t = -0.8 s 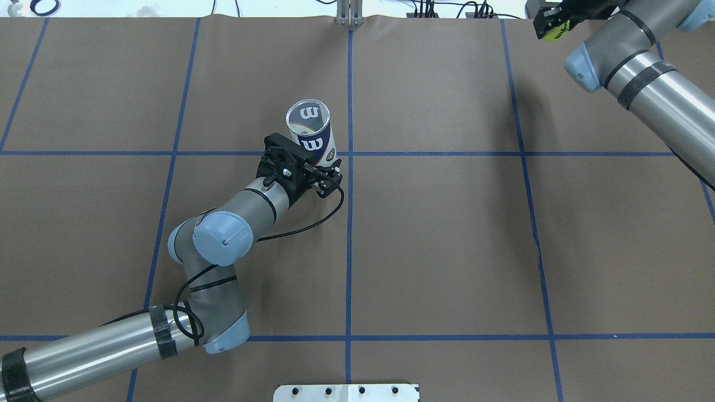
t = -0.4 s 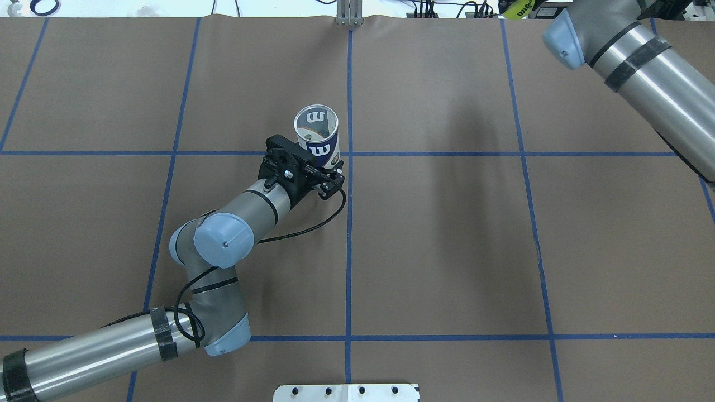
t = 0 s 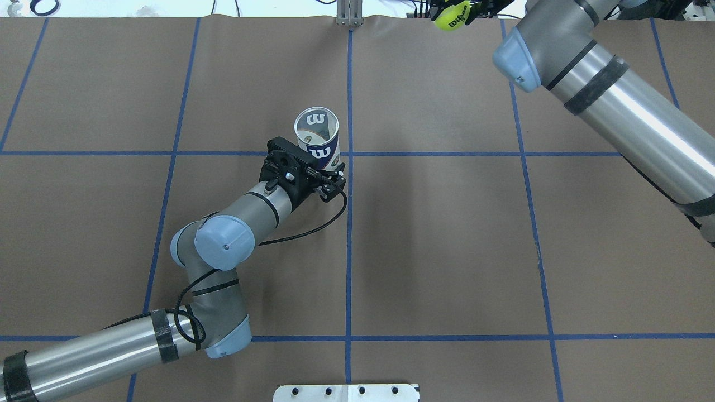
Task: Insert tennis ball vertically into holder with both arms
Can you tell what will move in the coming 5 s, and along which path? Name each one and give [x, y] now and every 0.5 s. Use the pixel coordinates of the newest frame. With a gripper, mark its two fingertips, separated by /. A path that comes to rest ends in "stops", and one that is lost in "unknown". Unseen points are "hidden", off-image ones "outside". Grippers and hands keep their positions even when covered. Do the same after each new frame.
yellow tennis ball: [451, 15] [386, 42] [328, 78] [319, 106] [324, 113] [325, 123] [326, 133] [326, 139] [325, 142] stops
robot's left gripper: [307, 145]/[341, 165] [310, 148]/[344, 169] [311, 149]/[345, 170] [312, 149]/[346, 169] [311, 149]/[345, 170] [311, 150]/[345, 170] [310, 150]/[345, 170] [311, 150]/[345, 170] [310, 150]/[345, 170] [299, 155]/[334, 178] [270, 182]/[306, 209]
robot's right gripper: [433, 18]/[463, 21] [368, 45]/[401, 51] [308, 80]/[345, 86] [298, 108]/[334, 113] [305, 116]/[342, 120] [305, 122]/[342, 126] [295, 127]/[346, 131] [292, 126]/[344, 130] [292, 122]/[345, 127] [299, 109]/[353, 116] [324, 96]/[379, 104]

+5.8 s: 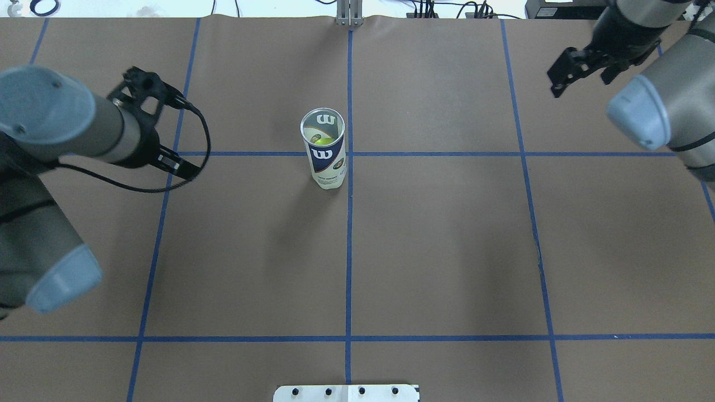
robot's left gripper: [146, 148]/[188, 171] [6, 94]/[49, 117] outside outside outside outside outside stops
robot's right gripper: [553, 94]/[599, 82] [708, 95]/outside outside outside outside outside outside outside outside stops

